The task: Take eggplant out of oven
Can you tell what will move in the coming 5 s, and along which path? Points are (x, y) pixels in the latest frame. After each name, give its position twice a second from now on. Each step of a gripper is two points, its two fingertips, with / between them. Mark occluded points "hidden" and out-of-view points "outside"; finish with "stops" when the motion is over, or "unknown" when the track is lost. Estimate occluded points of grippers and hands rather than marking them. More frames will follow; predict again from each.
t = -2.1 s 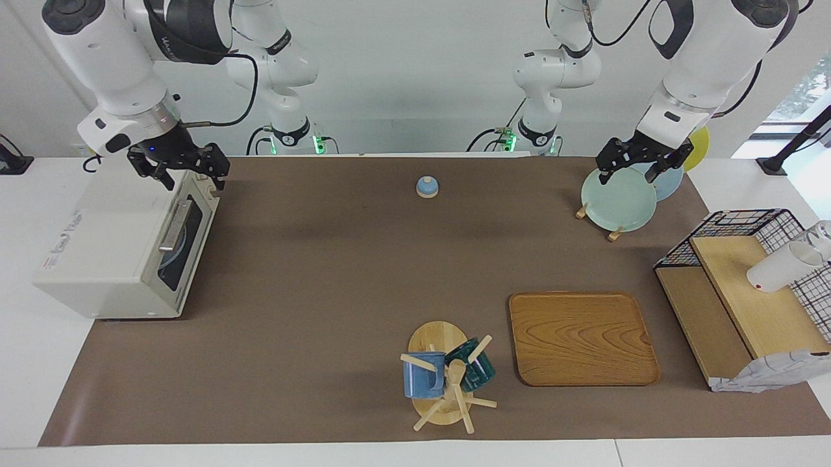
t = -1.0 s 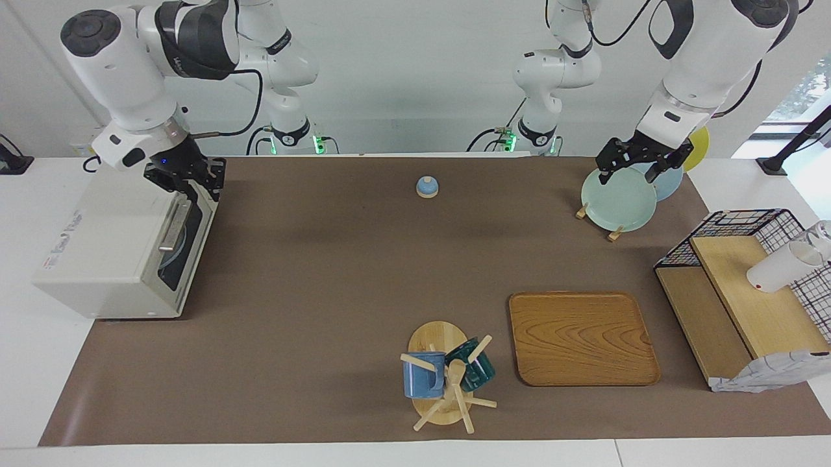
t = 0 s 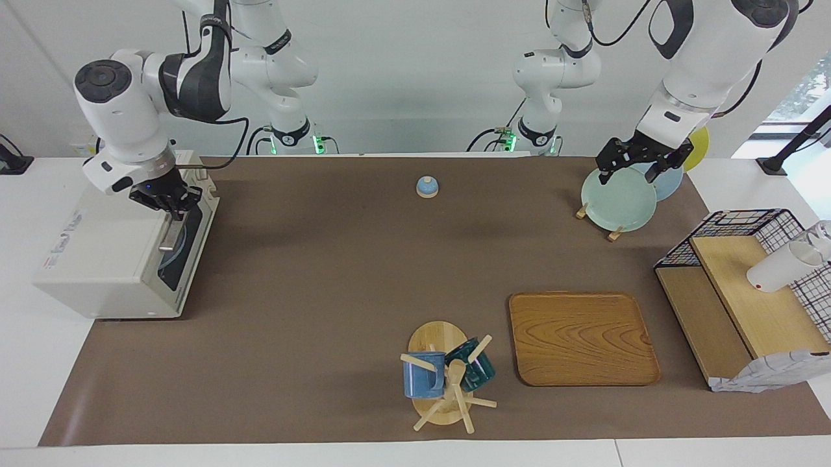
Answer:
oven door: (183, 245) (183, 245) (186, 245) (201, 247) (220, 254) (224, 260) stops
robot's right gripper: (179, 217)/(180, 217) (180, 219)/(181, 219) (185, 220)/(185, 220) (217, 229)/(218, 229) (259, 257)/(259, 257) (263, 262)/(263, 262) (263, 262)/(264, 262) (269, 264)/(269, 264) (279, 258)/(286, 258) (219, 231)/(249, 234) (218, 237)/(243, 240)

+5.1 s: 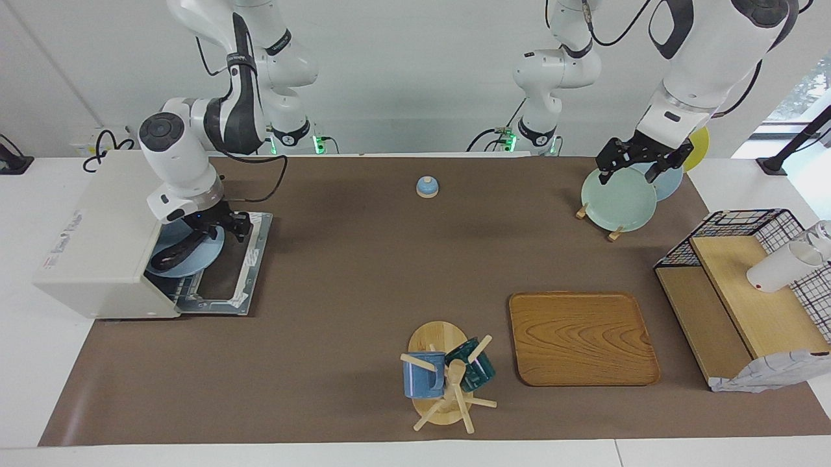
light blue plate: (184, 244) (185, 244) (194, 251) (219, 260) (332, 236) (419, 235) (430, 241) stops
dark purple eggplant: (180, 248) (181, 248) (192, 254) (217, 262) (323, 236) (412, 235) (421, 240) (434, 245) stops
robot's left gripper: (606, 180)/(648, 178) (606, 180)/(648, 178) (606, 180)/(648, 178) (606, 180)/(648, 178) (606, 180)/(648, 178) (606, 180)/(648, 178) (606, 180)/(649, 178) (608, 178)/(651, 176) (606, 179)/(649, 176) (514, 201)/(553, 199) (448, 228)/(483, 227)
robot's right gripper: (216, 237)/(241, 240) (214, 244)/(237, 246) (222, 246)/(224, 246) (258, 249)/(259, 249) (371, 227)/(372, 227) (454, 231)/(455, 231) (462, 236)/(463, 236) (461, 241)/(470, 240) (375, 254)/(377, 254) (285, 263)/(286, 263) (275, 265)/(275, 265)

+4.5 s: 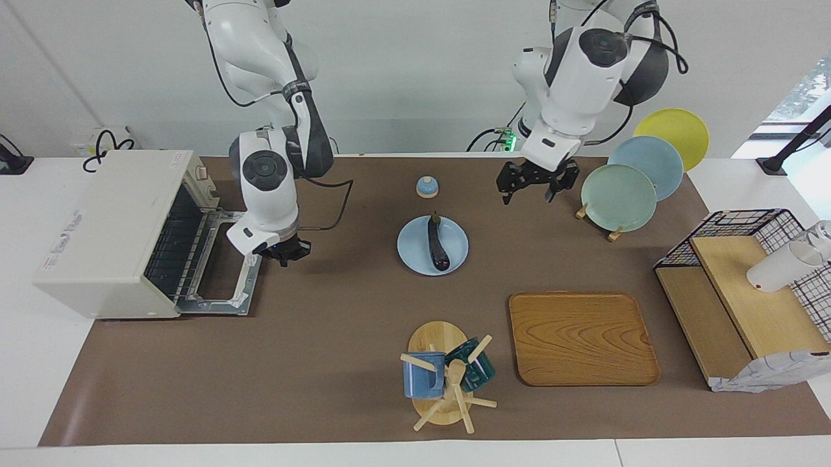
oven door: (227, 262) (227, 262) (227, 262) (224, 259) (209, 249) (188, 244) stops
dark purple eggplant: (436, 244) (436, 244) (436, 244) (436, 244) (448, 248) (508, 273) (579, 316) (584, 338) stops
robot's left gripper: (508, 202)/(547, 200) (446, 229)/(480, 229) (425, 240)/(458, 240) (417, 243)/(446, 243) (429, 246)/(438, 246) (511, 270)/(522, 269) (569, 314)/(580, 313) (573, 331)/(583, 331) (574, 326)/(605, 324) (611, 262)/(651, 258) (618, 188)/(660, 184)
robot's right gripper: (284, 264)/(284, 264) (274, 265)/(275, 265) (267, 266)/(267, 266) (263, 263)/(263, 263) (234, 241)/(235, 241) (186, 226)/(187, 226) (181, 212)/(181, 212) (184, 193)/(187, 193) (173, 194)/(215, 191) (161, 190)/(209, 188) (152, 192)/(199, 191)

